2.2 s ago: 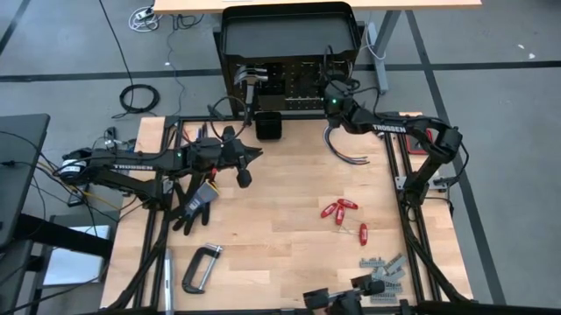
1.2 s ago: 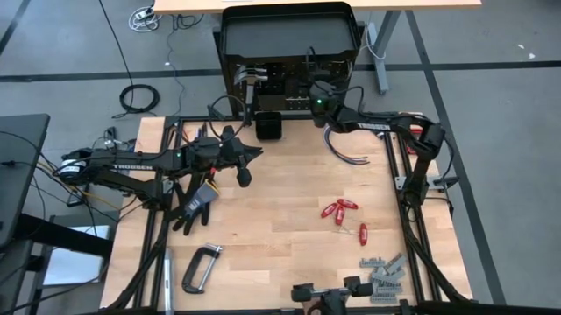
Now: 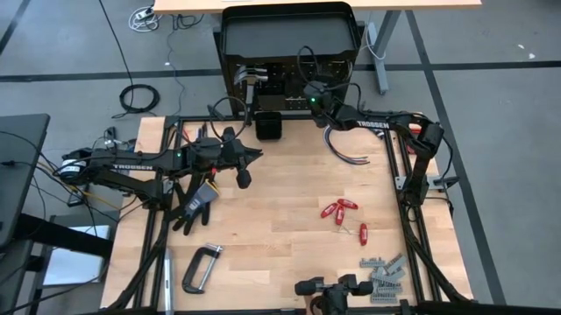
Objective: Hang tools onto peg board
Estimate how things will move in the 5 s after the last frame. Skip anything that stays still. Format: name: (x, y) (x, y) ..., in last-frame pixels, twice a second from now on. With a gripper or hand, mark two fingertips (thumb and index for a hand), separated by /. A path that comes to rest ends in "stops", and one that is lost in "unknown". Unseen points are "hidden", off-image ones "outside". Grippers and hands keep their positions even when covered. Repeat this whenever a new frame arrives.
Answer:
human hand: (306, 300)/(318, 295) (311, 309)/(321, 304) (302, 298)/(317, 303) (301, 302)/(317, 305) (300, 310)/(314, 309) outside outside outside outside (331, 293)/(333, 276) (337, 297)/(340, 280)
robot's left gripper: (261, 151)/(262, 153) (262, 151)/(262, 153) (262, 153)/(263, 155) (262, 154)/(263, 156) (262, 155)/(263, 157) (263, 160)/(263, 162) (263, 163)/(264, 165) (262, 161)/(262, 163) (257, 154)/(258, 155) stops
robot's right gripper: (309, 72)/(321, 74) (301, 75)/(318, 77) (303, 66)/(319, 73) (302, 69)/(318, 76) (293, 76)/(308, 83) (297, 77)/(313, 83) (298, 87)/(316, 92) (293, 98)/(308, 92) (292, 83)/(293, 83) (289, 75)/(289, 75) (299, 72)/(299, 72)

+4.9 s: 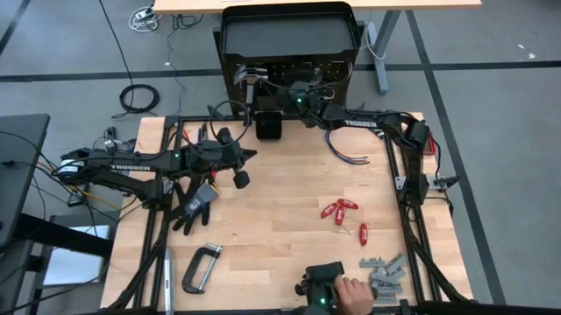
human hand: (336, 294)/(338, 277) (343, 307)/(346, 296) outside outside outside outside outside (299, 312)/(310, 311) stops
robot's left gripper: (256, 152)/(256, 152) (256, 153)/(256, 153) (255, 154)/(255, 154) (255, 144)/(256, 147) stops
robot's right gripper: (296, 73)/(296, 73) (307, 73)/(307, 72) (313, 95)/(313, 94) (317, 113)/(323, 108) (310, 81)/(329, 80) (311, 63)/(330, 67) (304, 66)/(320, 71) (303, 63)/(317, 69) stops

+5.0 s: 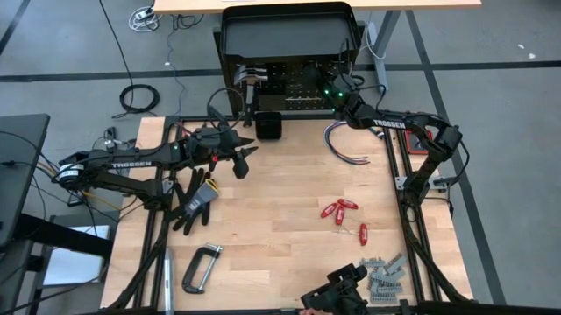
human hand: (300, 312)/(311, 309) outside outside outside outside (307, 313)/(315, 311) (293, 308)/(302, 300) (290, 308)/(299, 298) (302, 311)/(313, 305) outside outside
robot's right gripper: (305, 61)/(316, 66) (304, 63)/(310, 66) (303, 65)/(310, 66) (300, 72)/(311, 73) (298, 68)/(311, 71) (299, 65)/(311, 71) (295, 62)/(305, 70) (298, 63)/(306, 69) (301, 71)/(313, 74) (303, 86)/(322, 87) (313, 102)/(331, 99)

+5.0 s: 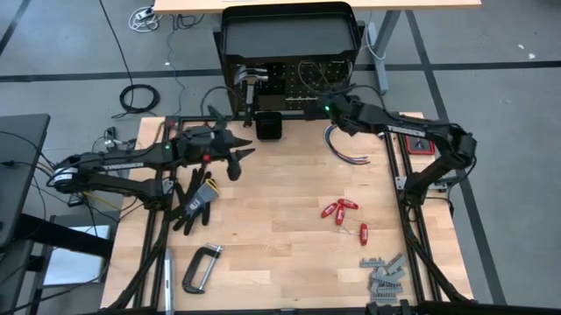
red T-handle hex key: (343, 216) (343, 216) (343, 216) (343, 216) (343, 216) (342, 213) (335, 198) (327, 172) (325, 141) (323, 110) (323, 100)
robot's left gripper: (251, 143)/(253, 149) (243, 155)/(244, 162) (257, 163)/(259, 169) (275, 190)/(276, 196) (277, 197)/(277, 203) (276, 199)/(276, 205) (276, 199)/(276, 205) (275, 196)/(275, 202) (270, 200)/(270, 206) (265, 198)/(266, 203) (266, 197)/(267, 202)
robot's right gripper: (313, 102)/(331, 99) (311, 152)/(321, 140) (309, 174)/(317, 162) (335, 209)/(339, 196) (348, 223)/(355, 211) (348, 222)/(351, 213) (348, 214)/(348, 213) (329, 153)/(329, 153) (319, 112)/(320, 112) (323, 103)/(323, 103) (321, 109)/(325, 109)

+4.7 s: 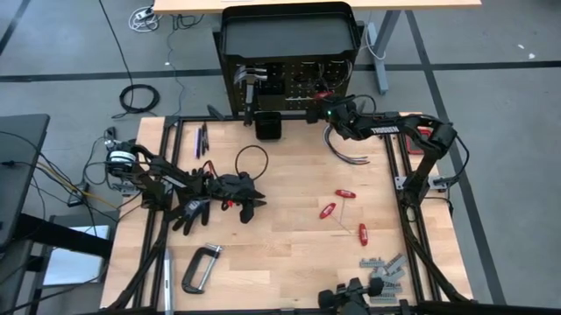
red T-handle hex key: (331, 214) (331, 214) (331, 214) (331, 214) (328, 200) (318, 164) (309, 128) (304, 105) (314, 101) (309, 101) (308, 102)
robot's right gripper: (323, 104)/(323, 104) (319, 117)/(326, 116) (323, 193)/(327, 185) (336, 227)/(340, 222) (331, 219)/(334, 214) (321, 202)/(321, 202) (301, 128)/(302, 128) (303, 107)/(303, 107) (320, 107)/(320, 107) (306, 105)/(306, 105) (307, 105)/(307, 105)

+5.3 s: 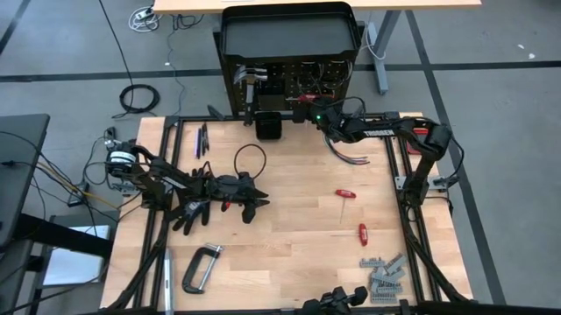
red T-handle hex key: (345, 198) (345, 198) (345, 198) (345, 198) (345, 198) (345, 198) (345, 198) (334, 185) (317, 164) (302, 123) (297, 101)
robot's right gripper: (309, 104)/(309, 104) (310, 106)/(310, 106) (309, 105)/(310, 105) (307, 105)/(311, 106) (319, 116)/(325, 114) (330, 183)/(336, 178) (344, 209)/(350, 208) (342, 204)/(344, 204) (327, 180)/(327, 180) (301, 121)/(301, 121) (294, 106)/(294, 106)

